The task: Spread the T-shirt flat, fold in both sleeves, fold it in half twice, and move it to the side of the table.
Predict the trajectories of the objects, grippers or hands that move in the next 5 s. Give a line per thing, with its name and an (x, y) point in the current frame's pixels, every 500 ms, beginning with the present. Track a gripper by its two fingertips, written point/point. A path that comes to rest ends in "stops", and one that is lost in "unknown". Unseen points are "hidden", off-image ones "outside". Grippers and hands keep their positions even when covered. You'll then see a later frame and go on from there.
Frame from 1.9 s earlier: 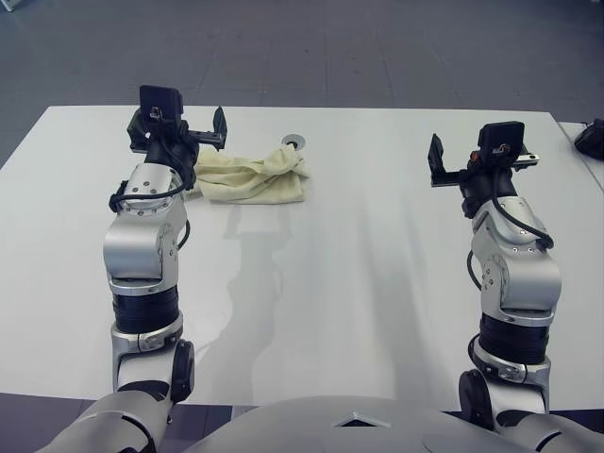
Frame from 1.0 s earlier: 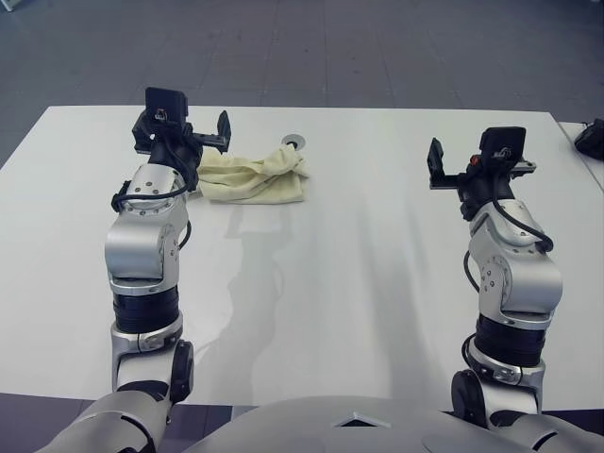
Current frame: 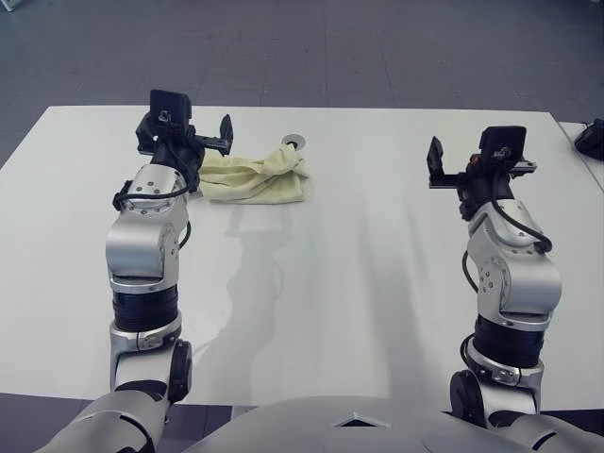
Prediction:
pale yellow T-shirt: (245, 176) (245, 176) (259, 194) (289, 254) (295, 264) (295, 262) (300, 260) (307, 259) (314, 259) stops
left gripper: (149, 113)/(227, 114) (181, 121)/(234, 143) (233, 153)/(252, 195) (261, 211)/(286, 250) (240, 188)/(279, 222) (207, 145)/(262, 175) (194, 129)/(255, 158) (195, 132)/(256, 161) (196, 134)/(257, 164) (199, 139)/(259, 170) (199, 143)/(258, 174)
right gripper: (434, 136)/(515, 137) (433, 139)/(514, 140) (427, 140)/(508, 136) (342, 237)/(380, 194) (336, 270)/(358, 219) (350, 286)/(362, 236) (356, 290)/(366, 240) (358, 286)/(369, 237) (360, 282)/(371, 233) (362, 277)/(372, 228) (362, 267)/(367, 238)

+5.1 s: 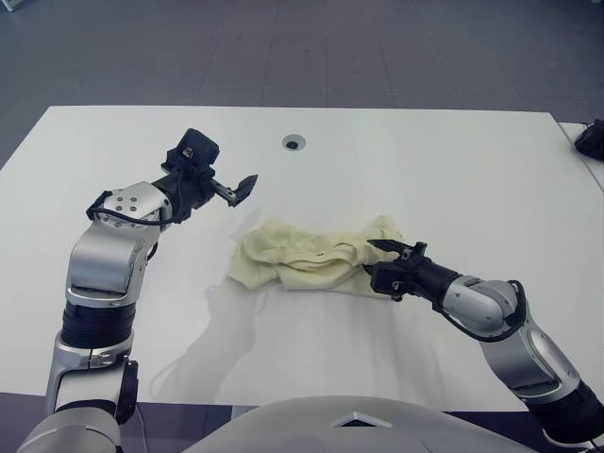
pale yellow T-shirt: (315, 259) (315, 259) (317, 259) (318, 259) (320, 258) (322, 249) (325, 204) (326, 157) (324, 161) (323, 166) (321, 259)
left gripper: (198, 143)/(258, 175) (198, 143)/(259, 175) (226, 184)/(265, 212) (253, 224)/(272, 250) (269, 243)/(275, 259) (271, 230)/(272, 233) (258, 144)/(261, 148) (262, 87)/(264, 92) (257, 126)/(260, 130) (253, 165)/(256, 168) (241, 285)/(242, 288)
right gripper: (362, 265)/(366, 241) (364, 256)/(363, 249) (365, 247)/(364, 241) (366, 239)/(365, 232) (368, 230)/(367, 223) (374, 208)/(375, 202) (391, 136)/(397, 128) (397, 73)/(403, 66) (393, 119)/(399, 113) (389, 165)/(394, 160) (384, 329)/(386, 322)

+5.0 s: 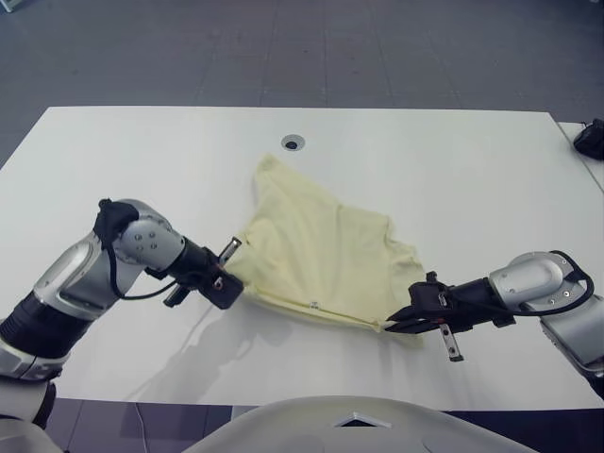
pale yellow T-shirt: (321, 259) (321, 287) (319, 287) (317, 287) (320, 292) (325, 296) (327, 296) stops
left gripper: (241, 285)/(242, 288) (244, 312)/(234, 331) (228, 281)/(228, 311) (212, 249)/(221, 291) (200, 238)/(214, 286) (212, 227)/(226, 278) (255, 223)/(263, 277) (276, 247)/(280, 302) stops
right gripper: (384, 329)/(386, 322) (397, 365)/(392, 344) (402, 337)/(405, 304) (407, 308)/(419, 264) (421, 318)/(435, 267) (421, 287)/(440, 237) (398, 224)/(419, 182) (387, 244)/(396, 203) (377, 237)/(387, 195) (367, 229)/(378, 187) (375, 226)/(384, 183)

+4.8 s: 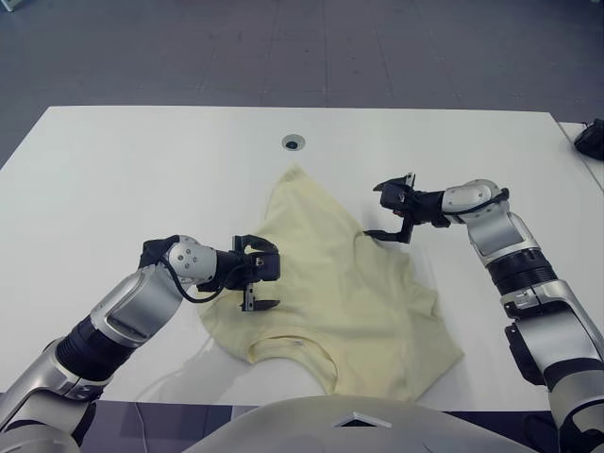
pale yellow T-shirt: (327, 296) (336, 292) (344, 288) (344, 288) (350, 283) (353, 280) (353, 280) (352, 280) (337, 264) (315, 243) (315, 243)
left gripper: (277, 248)/(280, 302) (279, 248)/(281, 301) (281, 248)/(283, 300) (280, 248)/(283, 298) (280, 205)/(290, 258) (277, 165)/(301, 209) (272, 153)/(308, 181) (274, 166)/(309, 193) (260, 163)/(295, 190) (221, 168)/(257, 191) (206, 199)/(238, 215)
right gripper: (362, 232)/(373, 190) (394, 217)/(402, 172) (421, 199)/(426, 153) (430, 213)/(438, 166) (438, 207)/(451, 161) (420, 170)/(455, 129) (399, 133)/(461, 105) (411, 115)/(479, 102) (409, 113)/(478, 99) (416, 120)/(486, 108) (430, 145)/(501, 140)

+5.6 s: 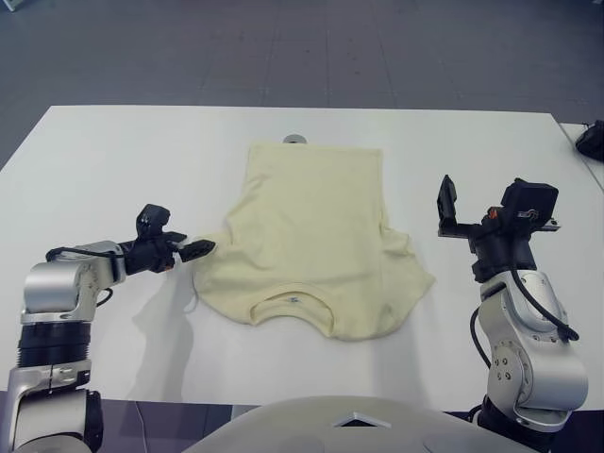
left gripper: (187, 236)/(215, 244) (202, 246)/(205, 248) (189, 239)/(191, 241) (176, 231)/(178, 234) (212, 235)/(214, 238) (256, 243)/(259, 246) (273, 258)/(276, 261) (217, 240)/(230, 258) (208, 248)/(228, 277) (216, 265)/(239, 300) (218, 231)/(247, 258)
right gripper: (446, 175)/(518, 178) (440, 174)/(510, 176) (442, 173)/(513, 177) (445, 172)/(516, 177) (445, 172)/(516, 177) (444, 172)/(514, 177) (437, 172)/(508, 178) (446, 178)/(517, 185) (441, 184)/(513, 184) (436, 236)/(507, 239) (422, 262)/(465, 262)

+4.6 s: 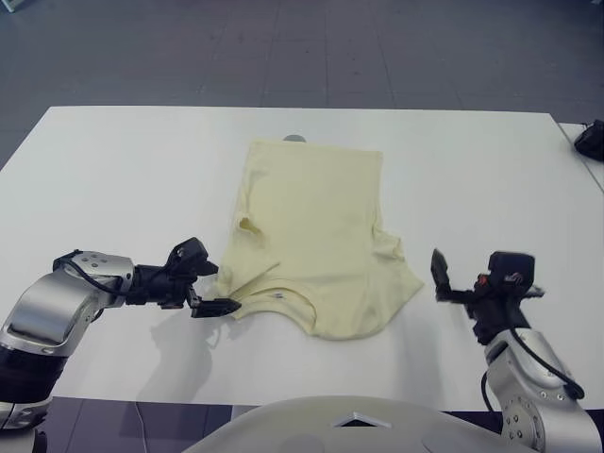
left gripper: (218, 269)/(242, 305) (218, 222)/(248, 247) (218, 175)/(255, 189) (218, 178)/(255, 191) (219, 181)/(255, 194) (219, 184)/(256, 196) (207, 212)/(243, 229) (212, 242)/(230, 280) (236, 275)/(236, 324) (251, 299)/(246, 328) (251, 314)/(249, 321)
right gripper: (435, 248)/(506, 253) (419, 265)/(454, 265) (403, 282)/(403, 277) (389, 267)/(389, 262) (375, 253)/(376, 248) (361, 238)/(362, 234) (378, 302)/(406, 278) (408, 335)/(426, 291) (407, 344)/(415, 288) (385, 339)/(385, 300) (379, 337)/(377, 323)

